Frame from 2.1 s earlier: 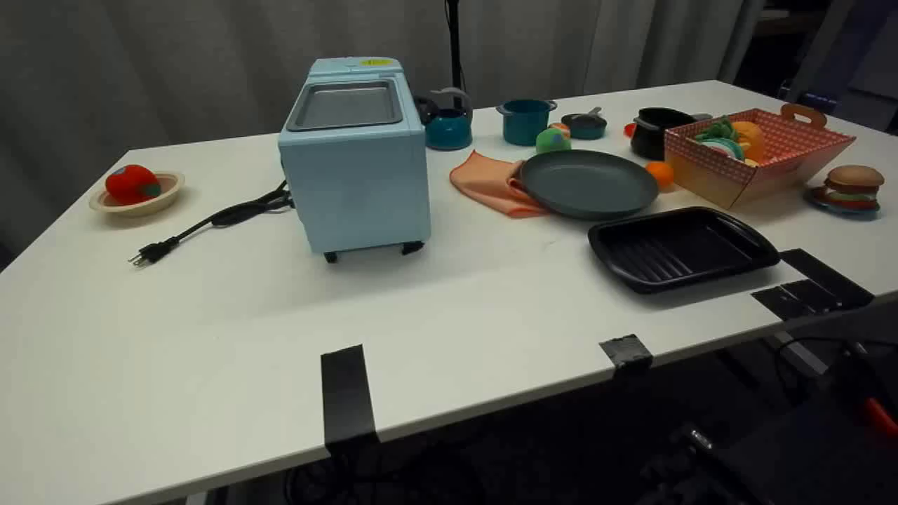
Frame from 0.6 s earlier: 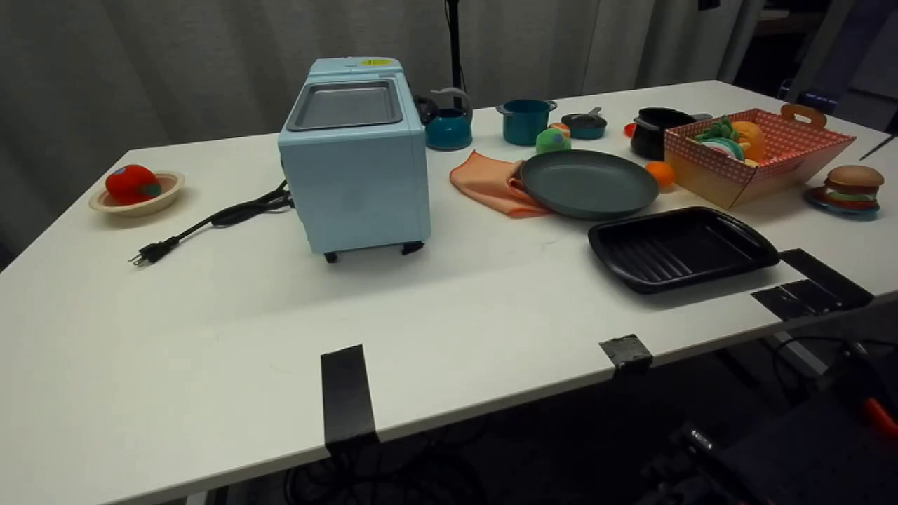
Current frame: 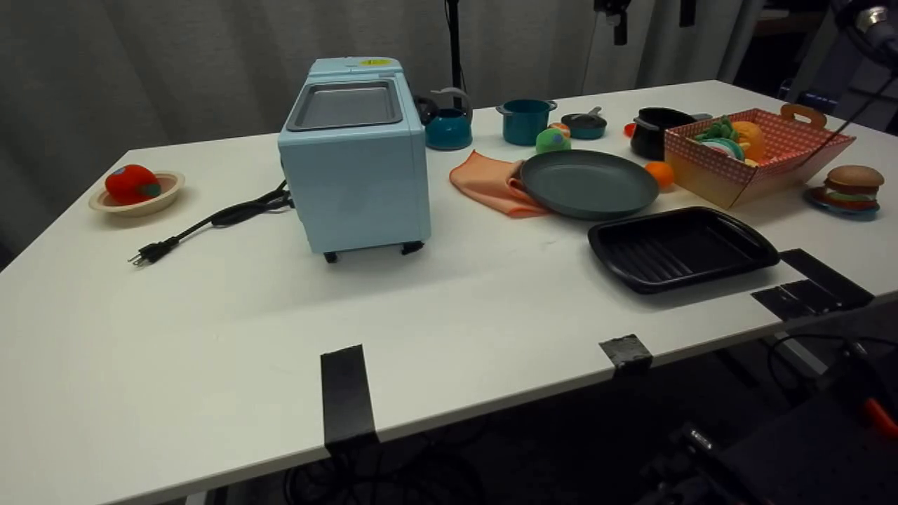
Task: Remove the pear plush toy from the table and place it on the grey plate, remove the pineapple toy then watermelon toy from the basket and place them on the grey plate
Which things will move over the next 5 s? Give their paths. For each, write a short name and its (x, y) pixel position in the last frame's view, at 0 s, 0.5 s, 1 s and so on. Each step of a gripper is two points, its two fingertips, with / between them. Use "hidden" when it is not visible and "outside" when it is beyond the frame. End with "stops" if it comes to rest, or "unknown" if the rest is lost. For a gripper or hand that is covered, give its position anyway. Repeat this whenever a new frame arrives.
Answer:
green pear plush toy: (553, 143) (553, 143) (553, 143) (553, 143) (553, 143) (553, 143) (553, 143) (552, 141) (564, 129) (581, 101) (579, 86)
gripper: (687, 26)/(626, 45) (606, 56)/(554, 64) (590, 61)/(540, 66) (592, 64)/(542, 70) (580, 95)/(534, 99) (559, 121)/(516, 124) (560, 134)/(520, 137) (567, 149)/(538, 152) (569, 136)/(558, 137) (588, 105)/(580, 106) (583, 91)/(575, 93)

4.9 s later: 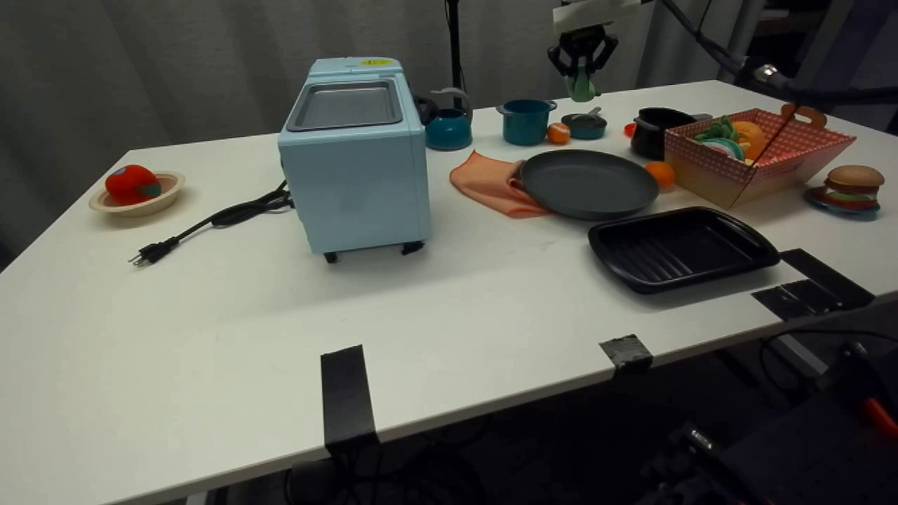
green pear plush toy: (581, 84) (569, 102) (576, 133) (589, 153) (593, 162) stops
pineapple plush toy: (735, 140) (735, 140) (735, 140) (735, 140) (735, 140) (735, 140) (735, 140) (747, 139) (758, 139) stops
red checkered basket: (755, 154) (755, 154) (755, 154) (755, 154) (755, 154) (755, 154) (755, 154) (765, 154) (775, 154) stops
gripper: (586, 91)/(578, 92) (573, 105)/(565, 107) (582, 140)/(574, 143) (598, 164)/(582, 170) (636, 134)/(595, 149) (681, 107)/(633, 124) (715, 101)/(664, 119) (729, 116)/(678, 134) (742, 114)/(689, 127) (768, 109)/(712, 122) (768, 121)/(713, 134)

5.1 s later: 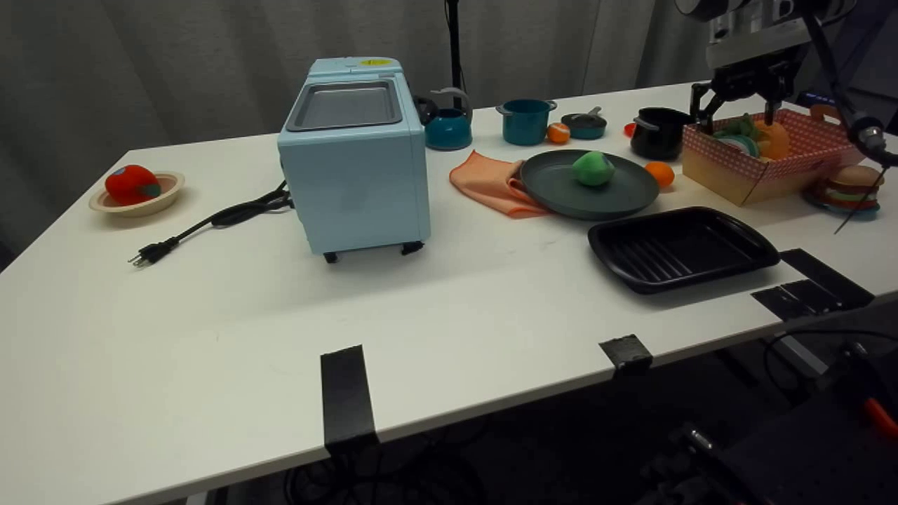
pineapple plush toy: (759, 139) (756, 123) (753, 107) (748, 89) (700, 48) (651, 36) (607, 62) (584, 101) (571, 140) (565, 163) (565, 163)
gripper: (767, 124)/(713, 136) (749, 138)/(724, 144) (739, 126)/(733, 128) (733, 79)/(728, 80) (702, 26)/(696, 26) (653, 9)/(648, 9) (611, 39)/(606, 39) (586, 87)/(581, 87) (585, 98)/(569, 100) (621, 76)/(578, 82) (671, 57)/(621, 69)

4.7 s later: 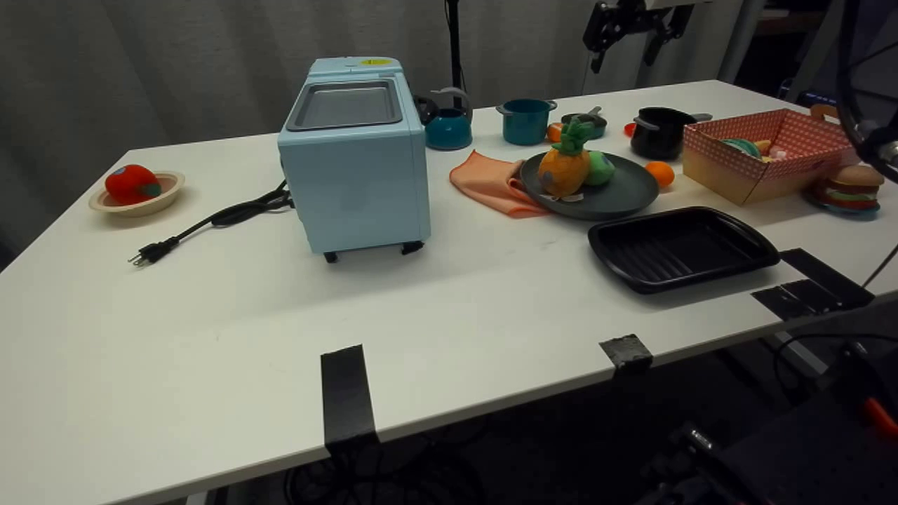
gripper: (645, 64)/(596, 72) (689, 57)/(639, 72) (726, 63)/(674, 82) (757, 79)/(703, 99) (775, 88)/(720, 108) (753, 113)/(700, 132) (751, 122)/(699, 140) (766, 119)/(712, 136) (767, 133)/(712, 148) (742, 148)/(705, 156) (722, 159)/(717, 160)

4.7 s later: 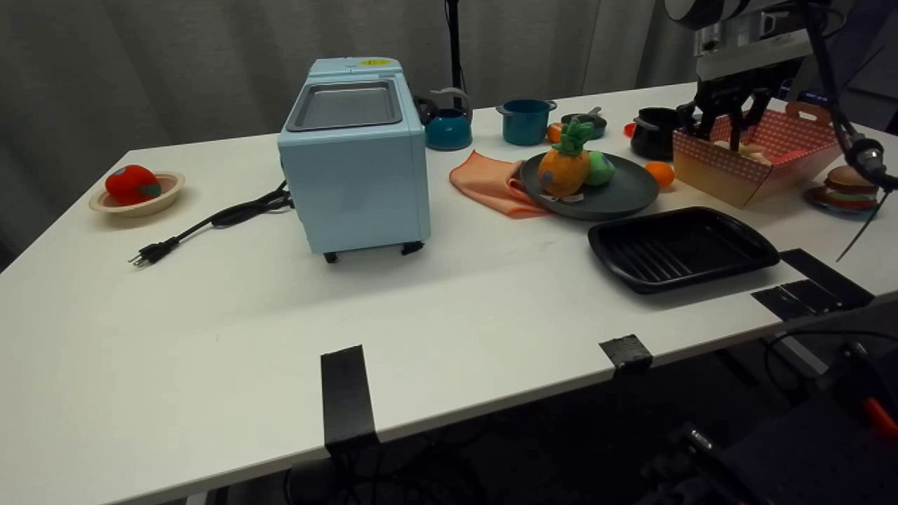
watermelon slice plush toy: (724, 163) (726, 153) (728, 143) (721, 127) (682, 94) (647, 72) (612, 96) (606, 124) (623, 149) (634, 163) (634, 163)
gripper: (735, 151)/(708, 157) (721, 162)/(720, 162) (716, 156)/(715, 156) (716, 112)/(716, 112) (703, 68)/(702, 68) (658, 41)/(658, 41) (616, 74)/(616, 74) (612, 105)/(611, 105) (615, 117)/(603, 117) (635, 112)/(594, 115) (656, 94)/(604, 97)

